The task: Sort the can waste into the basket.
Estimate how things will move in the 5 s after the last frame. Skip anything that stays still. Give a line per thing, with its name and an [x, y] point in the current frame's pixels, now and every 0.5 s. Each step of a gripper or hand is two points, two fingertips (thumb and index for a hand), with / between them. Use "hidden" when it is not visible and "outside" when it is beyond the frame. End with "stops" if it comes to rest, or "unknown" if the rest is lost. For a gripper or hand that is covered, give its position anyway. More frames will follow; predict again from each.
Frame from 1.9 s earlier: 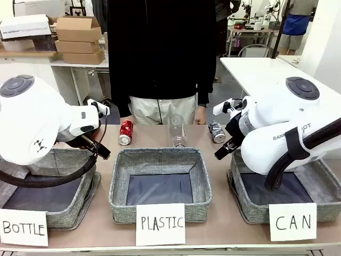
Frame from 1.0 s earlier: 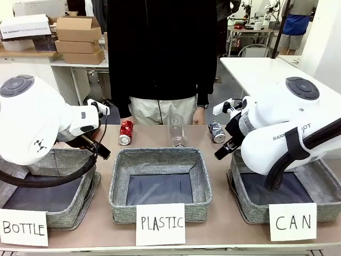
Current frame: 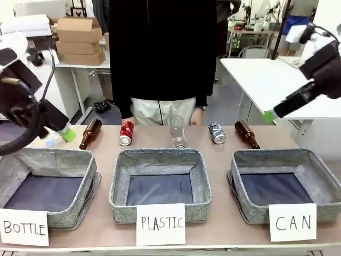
large clear plastic bottle: [177, 132] [177, 132] [177, 132] [174, 115] [160, 47] [152, 47] [156, 157] [158, 185] stops
hand on the left: [134, 127]/[129, 133] [134, 127]/[128, 133] [133, 127]/[128, 133] [132, 127]/[127, 133] [131, 127]/[126, 133] [130, 128]/[125, 134] [127, 125]/[123, 131] [124, 126]/[119, 132] [123, 128]/[117, 134] outside outside
hand on the right: [191, 125]/[194, 130] [189, 119]/[190, 125] [182, 116]/[187, 124] [165, 109]/[181, 119] [160, 49]/[158, 60] [164, 44]/[148, 59] [156, 144]/[156, 163] [169, 107]/[170, 118] [188, 123]/[192, 128] [184, 123]/[187, 128] [183, 123]/[186, 128]
robot's left gripper: [70, 135]/[46, 131] [72, 138]/[53, 137] [16, 109]/[34, 130] [19, 85]/[40, 119] outside/[26, 115] outside/[28, 116] [34, 86]/[43, 114] [31, 92]/[39, 119] [104, 108]/[88, 116] [132, 125]/[115, 132] [131, 122]/[113, 128]
robot's right gripper: [281, 105]/[265, 116] [271, 120]/[257, 125] [279, 125]/[276, 100] [290, 117]/[289, 85] [289, 120]/[288, 88] stops

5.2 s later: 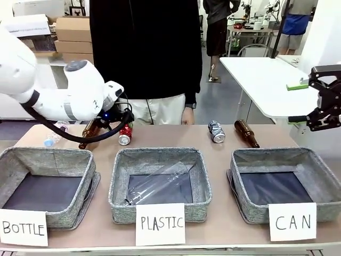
red can: [126, 132] [126, 132] [126, 132] [117, 120] [108, 109] [100, 100] [93, 102] [151, 119] [224, 138] [282, 154] [277, 163]
brown glass bottle: [246, 133] [246, 133] [246, 133] [217, 96] [188, 58] [165, 28] [163, 30] stops
hand on the right: [182, 123]/[185, 128] [192, 117]/[192, 124] [239, 128]/[255, 129] [214, 92]/[222, 97] [190, 56]/[189, 65] [170, 28]/[163, 40] [168, 31]/[162, 43] stops
robot's left gripper: [131, 126]/[112, 130] [138, 134]/[120, 136] [128, 136]/[125, 137] [131, 136]/[121, 137] [126, 127]/[117, 128] [104, 104]/[94, 104] [93, 109]/[84, 109] [156, 105]/[148, 101] [260, 123]/[253, 116] [282, 165]/[276, 155] [279, 164]/[271, 153]
robot's right gripper: [290, 120]/[289, 88] [290, 120]/[289, 88] [290, 120]/[289, 88] [290, 120]/[289, 88] [290, 120]/[289, 88] [290, 120]/[289, 88] [290, 120]/[289, 88] [313, 130]/[308, 100] outside outside outside

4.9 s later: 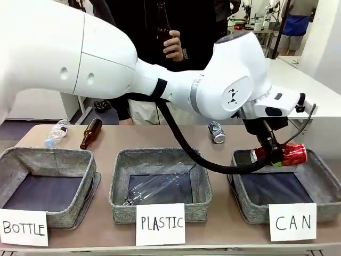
red can: [279, 156] [270, 192] [272, 193] stops
brown glass bottle: [165, 32] [164, 30] [164, 32] [165, 35] [139, 64] [107, 100] [75, 137] [54, 163] [50, 174] [45, 185] [47, 193]
hand on the left: [132, 128]/[126, 134] [132, 128]/[126, 134] [132, 128]/[126, 134] [132, 128]/[126, 134] [133, 126]/[128, 130] [134, 122]/[129, 125] [135, 118]/[131, 120] [134, 117]/[130, 119] [130, 121]/[125, 125] [126, 125]/[121, 130] [124, 128]/[118, 134]
hand on the right: [169, 32]/[164, 44] [169, 31]/[164, 43] outside [170, 36]/[164, 48] [144, 62]/[141, 75] [112, 94]/[112, 110] [80, 126]/[83, 144] [79, 142]/[84, 160] [124, 134]/[129, 147] [170, 127]/[174, 134] [184, 125]/[188, 130]
robot's left gripper: [281, 166]/[269, 147] [281, 164]/[269, 146] [264, 153]/[252, 136] [145, 105]/[127, 103] [63, 105]/[51, 123] [74, 111]/[59, 125] stops
robot's right gripper: outside outside outside [300, 120]/[297, 89] [251, 105]/[249, 73] [255, 105]/[253, 72] [255, 105]/[253, 72] [251, 125]/[235, 102] [245, 122]/[224, 108] [245, 122]/[224, 108] [247, 121]/[225, 111]

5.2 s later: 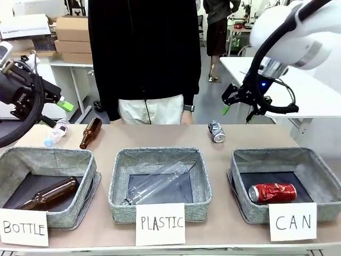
crushed silver and black can: [217, 132] [208, 131] [205, 131] [199, 132] [196, 132] [199, 132] [198, 132] [198, 132] [221, 127] [243, 122] [255, 135]
brown glass bottle: [92, 133] [92, 133] [92, 133] [98, 126] [123, 77] [124, 42] [73, 104] [22, 166] [27, 177] [33, 187] [35, 191]
hand on the left: [123, 129]/[118, 135] [126, 127]/[120, 133] [114, 120]/[102, 124] [111, 116]/[96, 120] [132, 80]/[120, 82] [132, 46]/[124, 47] [79, 102]/[66, 108] [27, 159]/[9, 169] [72, 145]/[59, 153] [117, 130]/[108, 137] [133, 125]/[126, 132]
robot's right gripper: [247, 121]/[225, 113] [220, 134]/[202, 132] [227, 126]/[208, 125] [223, 123]/[204, 122] [206, 124]/[189, 125] [201, 133]/[188, 135] [200, 136]/[192, 138] [199, 136]/[194, 137] [204, 132]/[199, 133] [235, 120]/[229, 120] [276, 143]/[271, 143]

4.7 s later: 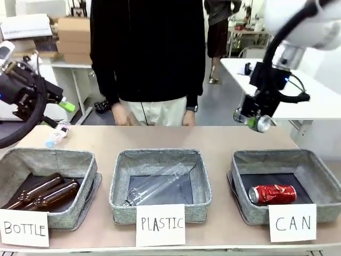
red can: [273, 193] [272, 191] [271, 189] [270, 187] [271, 184] stops
crushed silver and black can: [253, 119] [257, 145] [262, 170] [266, 195] [263, 195] stops
small water bottle with blue cap: [57, 132] [57, 132] [57, 132] [57, 132] [61, 131] [104, 77] [139, 40] [132, 86] [129, 165] [130, 183] [131, 183]
hand on the left: [135, 125]/[128, 131] [132, 126]/[125, 132] [129, 126]/[123, 132] [125, 127]/[120, 133] [92, 130]/[79, 129] [113, 79]/[101, 75] [149, 38]/[140, 41] [143, 71]/[133, 79] [143, 123]/[131, 134] [136, 125]/[130, 131] [124, 127]/[119, 132]
hand on the right: [184, 125]/[188, 131] [183, 125]/[186, 130] [182, 124]/[185, 129] [181, 123]/[184, 129] [184, 124]/[188, 129] [186, 125]/[190, 130] [188, 125]/[192, 130] [191, 125]/[195, 130] [193, 124]/[197, 130] [187, 124]/[191, 130] [184, 123]/[188, 128]
robot's right gripper: [253, 125]/[248, 125] [281, 156]/[276, 155] [284, 155]/[271, 153] [284, 154]/[270, 152] [288, 149]/[269, 145] [282, 108]/[278, 83] [280, 99]/[282, 70] [281, 101]/[282, 73] stops

